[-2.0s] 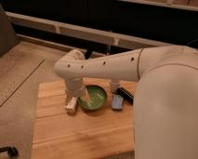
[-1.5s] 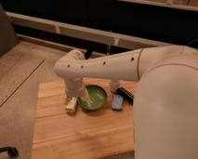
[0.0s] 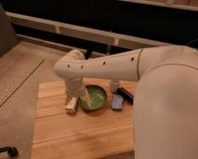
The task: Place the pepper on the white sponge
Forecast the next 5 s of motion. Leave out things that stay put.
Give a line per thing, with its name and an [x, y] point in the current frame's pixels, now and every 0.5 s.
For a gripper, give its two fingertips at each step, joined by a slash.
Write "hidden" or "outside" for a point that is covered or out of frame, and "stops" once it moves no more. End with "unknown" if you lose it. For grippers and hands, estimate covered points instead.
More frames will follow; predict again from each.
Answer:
robot's right gripper: [69, 104]/[89, 102] [73, 89]/[92, 83] [86, 72]/[105, 62] [82, 74]/[101, 64] [81, 72]/[99, 62] [98, 64]/[113, 51] [103, 66]/[117, 53] [97, 64]/[107, 52] [91, 71]/[101, 60] [90, 73]/[99, 64] [90, 73]/[99, 63]

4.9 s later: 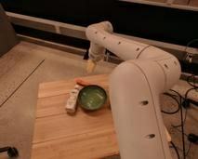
robot's right gripper: [90, 73]/[99, 64] [84, 73]/[90, 63] [85, 79]/[90, 69] [89, 80]/[95, 71] [90, 81]/[95, 72] [87, 83]/[91, 74] [84, 83]/[87, 74] [81, 86]/[84, 76] [83, 89]/[86, 80] [86, 87]/[87, 84] [88, 84]/[88, 83]

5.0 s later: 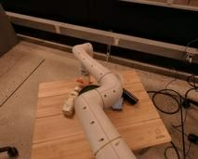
orange-red pepper: [84, 82] [88, 74] [90, 69] [89, 70] [89, 70] [89, 70] [89, 69] [83, 70] [82, 76] [82, 78] [84, 77]
robot's right gripper: [88, 84]/[88, 83] [91, 74]/[91, 73] [93, 73]/[93, 72] [93, 73]/[93, 72] [93, 73]/[93, 72] [93, 73]/[93, 72] [94, 73]/[94, 72] [87, 73]/[87, 72] [86, 80]/[86, 79] [86, 81]/[86, 80] [85, 83]/[85, 83]

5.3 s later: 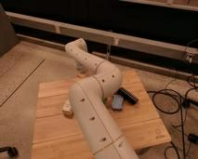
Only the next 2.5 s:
orange-red pepper: [84, 77] hidden [99, 102] hidden hidden hidden
robot's right gripper: [87, 81]/[88, 80] [88, 87]/[89, 86] [98, 104]/[99, 103] [100, 107]/[100, 106] [115, 107]/[116, 107] [131, 108]/[132, 107]

